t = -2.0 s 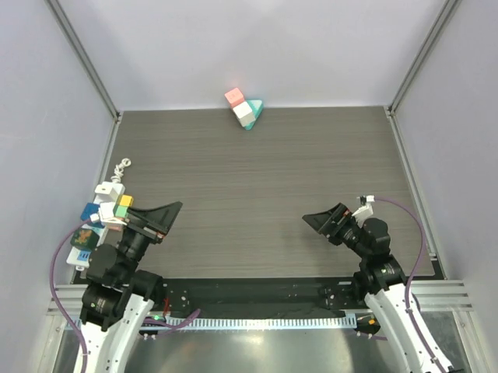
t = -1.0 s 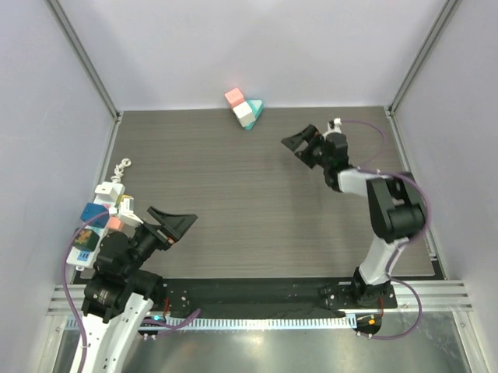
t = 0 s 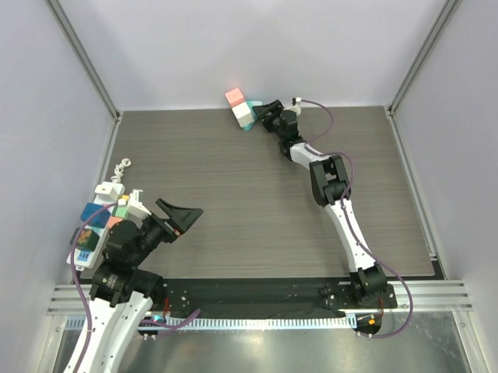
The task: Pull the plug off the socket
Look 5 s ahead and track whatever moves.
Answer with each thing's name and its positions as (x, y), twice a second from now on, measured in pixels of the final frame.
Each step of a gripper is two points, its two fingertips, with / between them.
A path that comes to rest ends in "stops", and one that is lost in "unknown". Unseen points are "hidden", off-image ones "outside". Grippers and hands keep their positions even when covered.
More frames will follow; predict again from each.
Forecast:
teal triangular socket: (250, 113) (249, 112) (247, 112) (242, 116) (243, 134) (249, 162) (249, 178) (250, 185) stops
white cube plug: (243, 115) (243, 114) (240, 114) (235, 117) (234, 137) (238, 167) (240, 184) (240, 192) stops
pink cube plug: (235, 98) (234, 99) (231, 99) (227, 101) (227, 119) (231, 141) hidden hidden hidden hidden hidden
robot's left gripper: (189, 218)/(201, 208) (189, 217)/(201, 207) (190, 217)/(202, 207) (188, 215)/(200, 205) (186, 213)/(199, 202) (201, 221)/(219, 212) (220, 196)/(245, 188) (224, 196)/(247, 184) (226, 197)/(244, 187) (228, 193)/(242, 186) (233, 194)/(246, 187)
robot's right gripper: (253, 109)/(259, 117) (253, 107)/(259, 115) (250, 107)/(256, 115) (247, 112)/(250, 116) (248, 128)/(251, 133) (256, 165)/(260, 169) (257, 179)/(261, 182) (256, 181)/(260, 184) (254, 183)/(258, 185) (250, 181)/(257, 186) (248, 180)/(254, 185)

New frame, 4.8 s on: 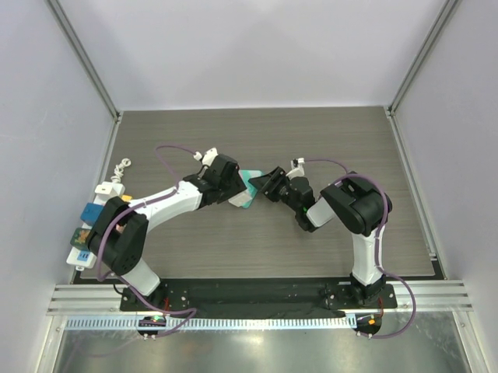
teal triangular socket: (248, 186) (248, 184) (250, 179) (256, 183) (251, 177) (253, 181) (265, 179) (279, 180) (287, 180) stops
white cube plug: (239, 194) (238, 193) (239, 190) (244, 195) (240, 189) (242, 195) (245, 194) (227, 185) (223, 168) (222, 164) (213, 166)
pink cube plug: hidden hidden (230, 166) (235, 173) (227, 163) (230, 171) (245, 170) (260, 169) (268, 169) (266, 169) (263, 169)
robot's left gripper: (231, 193)/(245, 186) (233, 193)/(247, 185) (231, 189)/(242, 179) (236, 195)/(246, 185) (230, 187)/(244, 180) (234, 197)/(243, 186) (233, 190)/(243, 180) (222, 193)/(234, 184) (216, 168)/(229, 162) (217, 165)/(229, 157) (205, 156)/(227, 147)
robot's right gripper: (249, 180)/(256, 186) (249, 181)/(253, 184) (248, 171)/(253, 174) (253, 175)/(260, 177) (249, 169)/(254, 170) (250, 172)/(255, 173) (252, 163)/(258, 164) (278, 171)/(284, 174) (288, 172)/(294, 175) (283, 173)/(288, 176) (281, 173)/(286, 176)

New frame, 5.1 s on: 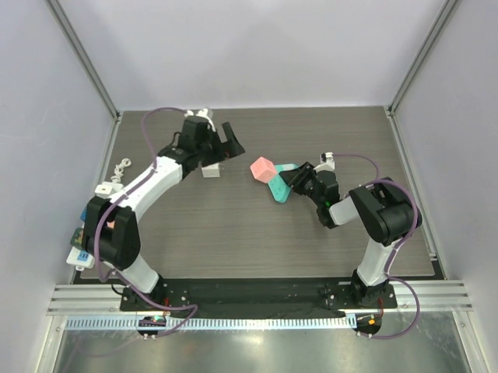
teal triangular socket: (283, 180) (284, 180) (283, 180) (283, 180) (280, 178) (278, 177) (278, 172) (277, 172) (277, 178) (280, 179) (284, 179)
robot's left gripper: (222, 158)/(244, 150) (246, 180)/(266, 169) (254, 176)/(272, 163) (261, 173)/(271, 165) (263, 171)/(272, 161) (256, 167)/(263, 157) (256, 164)/(265, 155) (256, 170)/(268, 161) (254, 173)/(262, 163) (245, 163)/(258, 156) (248, 175)/(258, 166)
robot's right gripper: (281, 173)/(286, 176) (280, 174)/(285, 177) (281, 172)/(286, 175) (280, 173)/(285, 176) (282, 169)/(289, 171) (278, 165)/(284, 167) (278, 162)/(284, 164) (280, 168)/(285, 171) (278, 169)/(283, 171) (274, 163)/(279, 165) (278, 172)/(283, 175)

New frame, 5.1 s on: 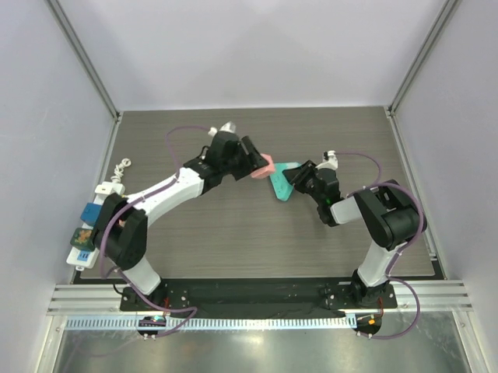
teal triangular socket: (285, 179) (298, 177) (329, 173) (333, 178) stops
pink cube plug: (262, 166) (248, 168) (246, 172) (240, 173) (232, 175) stops
robot's left gripper: (254, 169)/(266, 162) (241, 168)/(254, 162) (240, 172)/(254, 169) (228, 170)/(252, 166) (199, 161)/(226, 155) (162, 199)/(190, 189) (140, 189)/(169, 175) (126, 164)/(148, 151) (101, 168)/(124, 158) (108, 180)/(128, 173) (121, 181)/(126, 179)
robot's right gripper: (285, 172)/(290, 175) (297, 170)/(303, 174) (331, 168)/(335, 173) (337, 170)/(342, 177) (344, 164)/(360, 181) (311, 155)/(336, 163) (241, 175)/(265, 174) (235, 190)/(258, 185) (236, 196)/(258, 188) stops

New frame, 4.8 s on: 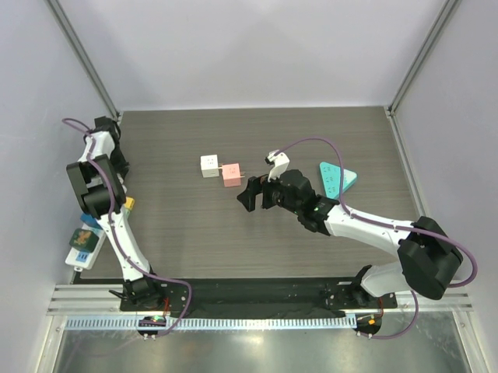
white power strip: (97, 226) (113, 221) (152, 204) (160, 205) (158, 206) (162, 206) (174, 209) (182, 211) stops
dark green cube plug: (84, 240) (94, 233) hidden (149, 218) (149, 217) (157, 218) (178, 219) (192, 219) stops
blue cube plug: (95, 217) hidden (155, 197) (158, 195) (159, 195) (163, 195) (173, 198) (180, 199) stops
robot's left gripper: (118, 180)/(123, 178) (146, 180)/(151, 178) (177, 162)/(181, 158) (160, 153)/(178, 137) (121, 209)/(133, 191) (142, 228)/(149, 212) (173, 238)/(178, 225) (174, 232)/(177, 224) (179, 231)/(181, 224) (181, 227)/(182, 225) (182, 226)/(183, 224)
robot's right gripper: (239, 197)/(260, 188) (238, 198)/(260, 189) (236, 204)/(258, 196) (229, 209)/(249, 201) (228, 208)/(247, 201) (227, 209)/(247, 201) (223, 211)/(243, 203) (193, 222)/(212, 208) (186, 224)/(205, 211) (187, 220)/(202, 210) (187, 218)/(203, 210)

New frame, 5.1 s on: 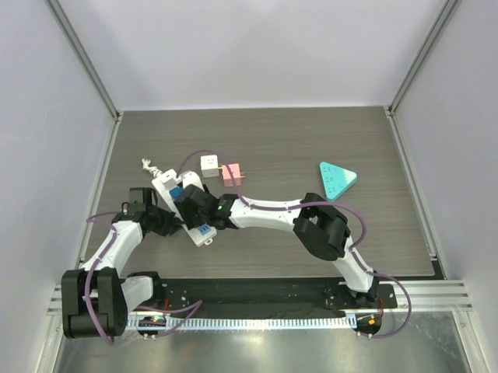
dark green cube plug: (194, 216) (198, 216) (197, 220) (228, 202) (270, 176) (267, 182) stops
robot's left gripper: (182, 226)/(183, 224) (182, 226)/(183, 224) (177, 234)/(177, 233) (174, 220)/(175, 217) (175, 220)/(177, 216) (169, 219)/(170, 215) (168, 220)/(169, 216) (168, 218)/(169, 214) (168, 215)/(170, 209) stops
robot's right gripper: (187, 220)/(202, 210) (191, 218)/(207, 210) (192, 222)/(207, 211) (199, 200)/(216, 193) (262, 175)/(276, 176) (260, 180)/(271, 183) (260, 162)/(281, 162) (209, 188)/(232, 175) (187, 207)/(208, 192) (179, 212)/(199, 198) (176, 212)/(195, 198)

